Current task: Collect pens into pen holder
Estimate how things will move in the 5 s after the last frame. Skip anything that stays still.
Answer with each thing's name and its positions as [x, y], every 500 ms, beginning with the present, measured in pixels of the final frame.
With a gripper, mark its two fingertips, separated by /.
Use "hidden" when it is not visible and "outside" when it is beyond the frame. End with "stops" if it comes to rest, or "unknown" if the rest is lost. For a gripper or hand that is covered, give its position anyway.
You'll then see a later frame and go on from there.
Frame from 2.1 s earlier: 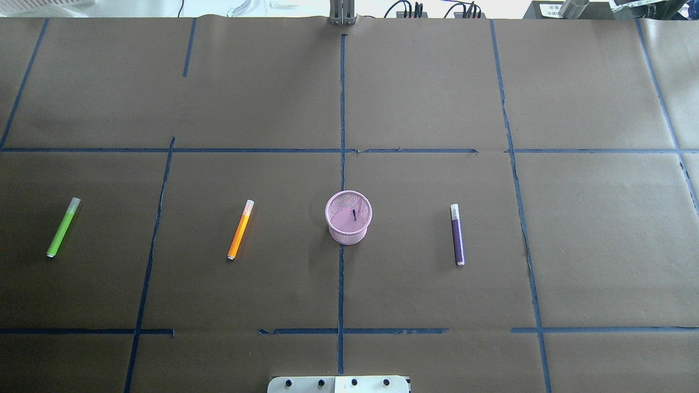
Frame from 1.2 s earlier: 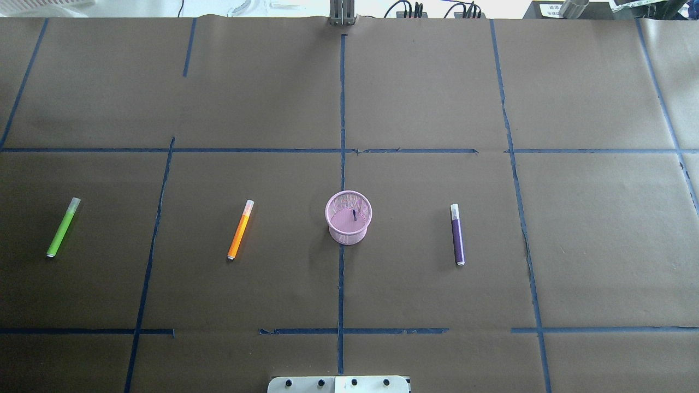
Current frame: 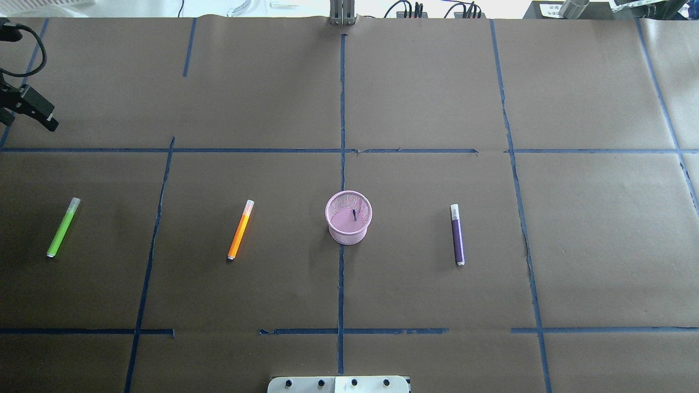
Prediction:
green highlighter pen: [63, 227] [63, 227] [63, 227] [63, 227] [63, 227] [62, 227] [60, 226] [59, 226] [62, 224] [68, 217] [75, 208]
robot's left gripper: [13, 123]/[53, 129] [30, 145]/[67, 152] [35, 178]/[70, 190] [47, 192]/[81, 204] [50, 197]/[83, 209] [50, 201]/[82, 213] [58, 204]/[81, 212] [68, 207]/[76, 210] [71, 206]/[77, 209] [79, 198]/[85, 201] [86, 189]/[92, 192]

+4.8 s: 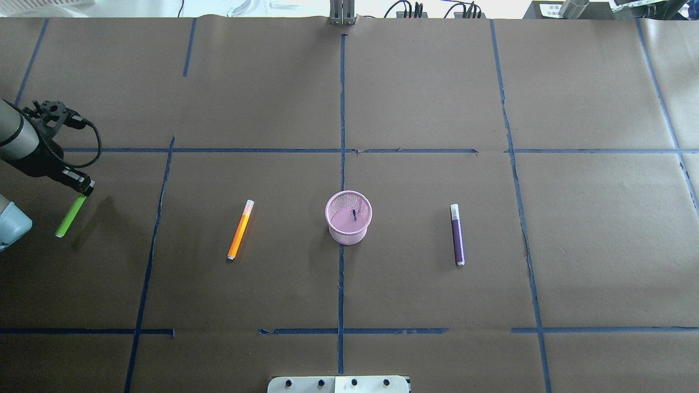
green highlighter pen: [74, 209] [77, 206] [85, 199] [125, 171] [191, 129] [234, 114] [281, 134] [319, 150] [341, 173] [344, 181] [346, 190]
robot's left gripper: [84, 191]/[90, 193] [87, 188]/[92, 190] [90, 185]/[96, 187] [131, 153]/[136, 156] [198, 106]/[204, 108] [238, 90]/[245, 92] [285, 111]/[292, 113] [316, 125]/[323, 126] [349, 157]/[356, 159] [350, 145]/[357, 148] [345, 152]/[352, 155]

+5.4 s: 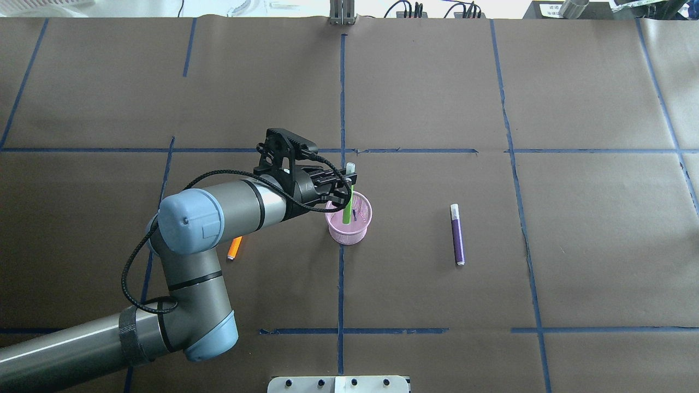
green highlighter pen: [348, 196] [347, 203] [346, 210] stops
robot's left gripper: [349, 174]/[355, 177] [348, 177]/[360, 183] [331, 163]/[366, 180] [294, 137]/[331, 151] [252, 127]/[291, 136] [221, 122]/[261, 126] [217, 122]/[258, 126] [209, 132]/[249, 136] [205, 161]/[244, 171] [216, 193]/[250, 212] [217, 203]/[249, 222]
robot's right gripper: outside outside outside outside outside outside outside outside outside outside [694, 136]/outside

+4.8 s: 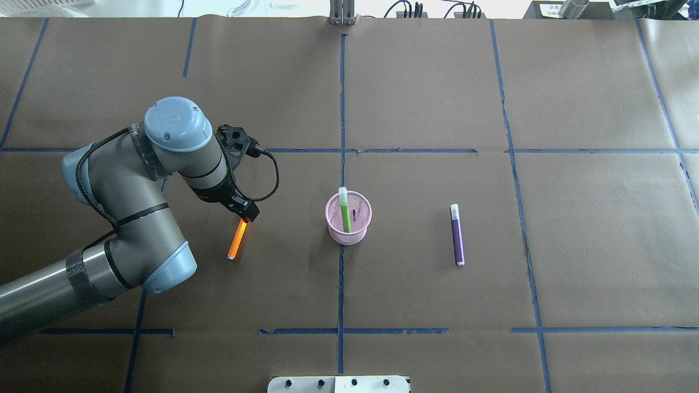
yellow highlighter pen: hidden [662, 132] [579, 112] [484, 98] [433, 113] [389, 133] [360, 147] [349, 169] [348, 180] hidden hidden
robot's left gripper: [216, 200]/[248, 219] [222, 211]/[256, 228] [225, 219]/[258, 236] [226, 219]/[259, 236] stops
robot's right gripper: outside [658, 128]/[665, 127] [575, 107]/[582, 108] [475, 91]/[483, 93] [389, 125]/[398, 125] [377, 131]/[386, 130] [354, 142]/[364, 141] [344, 163]/[353, 162] [344, 172]/[352, 172] [340, 180]/[352, 178] [326, 181]/[371, 177]

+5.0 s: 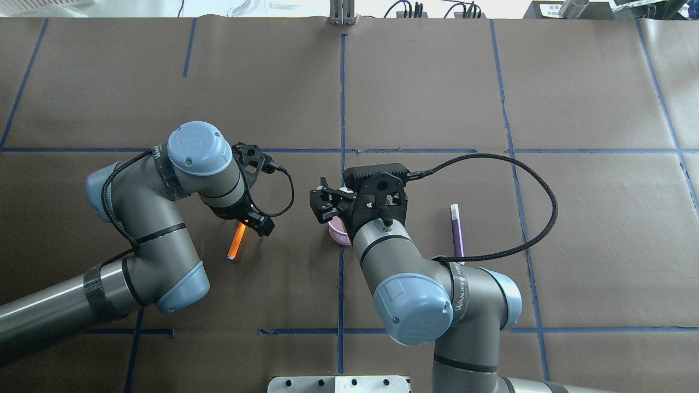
orange highlighter pen: [240, 229] [240, 229] [242, 230] [242, 226] [244, 205] [258, 162] [281, 128] [302, 108] [319, 105] [326, 134] [326, 166]
robot's left gripper: [229, 215]/[262, 233] [231, 216]/[261, 233] [241, 223]/[252, 229] [243, 224]/[250, 227] [244, 201]/[251, 204] [256, 154]/[264, 157] [278, 114]/[286, 115] [295, 84]/[304, 83] [318, 101]/[326, 99] [321, 128]/[329, 128] [320, 160]/[328, 159]
robot's right gripper: [326, 181]/[371, 176] [356, 176]/[404, 170] [368, 166]/[416, 162] [372, 162]/[419, 158] [396, 167]/[443, 162] [425, 199]/[470, 196] [444, 217]/[487, 214] [446, 224]/[488, 222] [443, 225]/[484, 223] [439, 224]/[478, 223] [438, 225]/[478, 223]

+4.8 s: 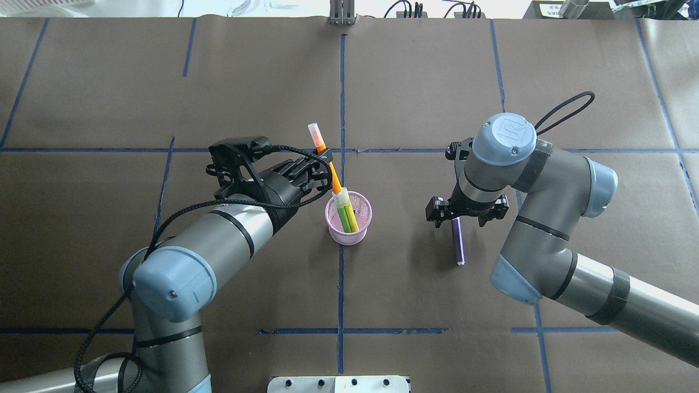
orange highlighter pen: [328, 160] [322, 177] [332, 198] [341, 204] [345, 209] stops
robot's left gripper: [321, 152]/[329, 152] [318, 168]/[326, 168] [327, 191]/[335, 191] [335, 198]/[343, 198] [333, 196]/[356, 198] [321, 178]/[367, 189] [280, 143]/[322, 156] [216, 115]/[256, 123] [171, 99]/[210, 106] [140, 91]/[179, 98] [56, 89]/[92, 95]
robot's right gripper: [438, 225]/[478, 223] [438, 225]/[477, 223] [438, 225]/[477, 224] [437, 226]/[477, 224] [437, 227]/[476, 225] [437, 228]/[476, 227] [437, 228]/[477, 227] [439, 230]/[474, 229] [444, 232]/[466, 231] [451, 232]/[458, 232] [451, 232]/[458, 231]

